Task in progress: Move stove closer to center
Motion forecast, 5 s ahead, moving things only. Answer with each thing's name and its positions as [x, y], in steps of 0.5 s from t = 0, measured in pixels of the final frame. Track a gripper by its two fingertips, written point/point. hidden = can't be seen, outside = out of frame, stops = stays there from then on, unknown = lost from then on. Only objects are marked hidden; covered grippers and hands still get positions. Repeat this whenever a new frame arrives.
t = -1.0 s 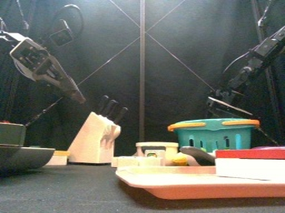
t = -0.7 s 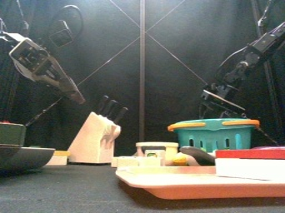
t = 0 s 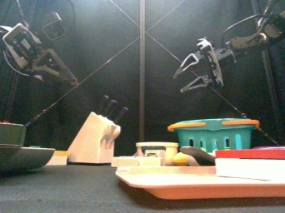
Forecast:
grey and white toy stove: [17, 151] [17, 151] [17, 151] [17, 151] [17, 151] [17, 151] [18, 145] [17, 142] [18, 150] [17, 153] [17, 153]
left gripper: [75, 86]/[77, 84] [61, 83]/[65, 79] [25, 95]/[30, 93] outside outside outside outside outside outside outside outside
right gripper: [174, 77]/[181, 91] [166, 93]/[169, 96] [149, 94]/[152, 96] [117, 109]/[122, 113] [92, 124]/[97, 127] [78, 138]/[83, 141] [65, 149]/[70, 151] [60, 155]/[65, 158] [59, 157]/[65, 159] [53, 156]/[58, 158] [49, 156]/[55, 158]

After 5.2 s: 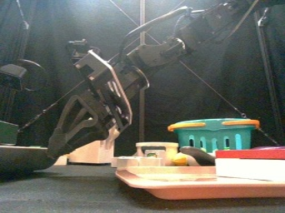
grey and white toy stove: [17, 153] [19, 152] [21, 152] [23, 152] [23, 152] [23, 152] [25, 152] [30, 152] [34, 154] [37, 155] [39, 154]
right gripper: [49, 156]/[54, 158] [55, 157]/[61, 159] [62, 157]/[67, 159] [69, 158]/[74, 160] [69, 156]/[74, 158] [70, 153]/[75, 156] [65, 152]/[70, 154] [73, 158]/[77, 159] [78, 159]/[82, 161] [82, 158]/[86, 160] [87, 149]/[91, 151]

